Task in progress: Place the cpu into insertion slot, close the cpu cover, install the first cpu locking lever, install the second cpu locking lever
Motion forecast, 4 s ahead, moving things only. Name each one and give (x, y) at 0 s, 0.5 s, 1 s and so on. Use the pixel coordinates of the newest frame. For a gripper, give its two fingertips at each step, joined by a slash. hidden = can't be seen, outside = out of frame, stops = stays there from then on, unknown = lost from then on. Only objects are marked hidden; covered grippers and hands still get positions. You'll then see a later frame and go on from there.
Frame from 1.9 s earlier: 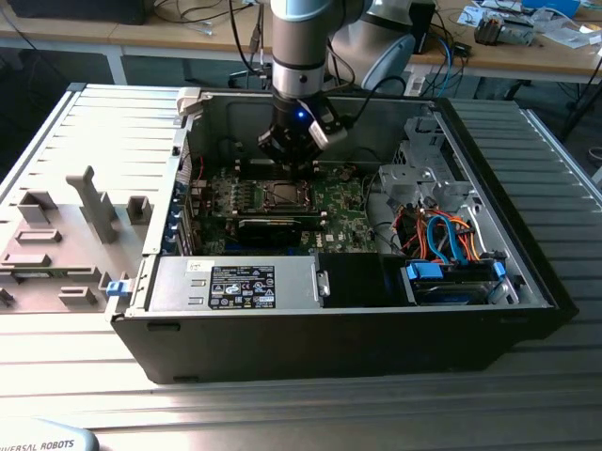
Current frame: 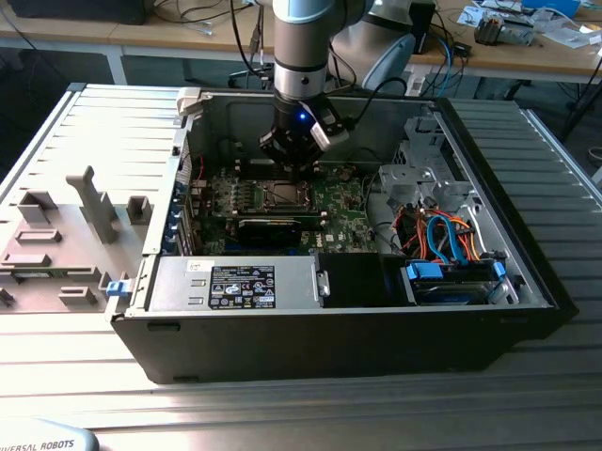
gripper: (295, 180)/(295, 180) (295, 178)/(295, 178) (295, 178)/(295, 178) (295, 181)/(295, 181) (296, 186)/(296, 186) (296, 191)/(296, 191) stops

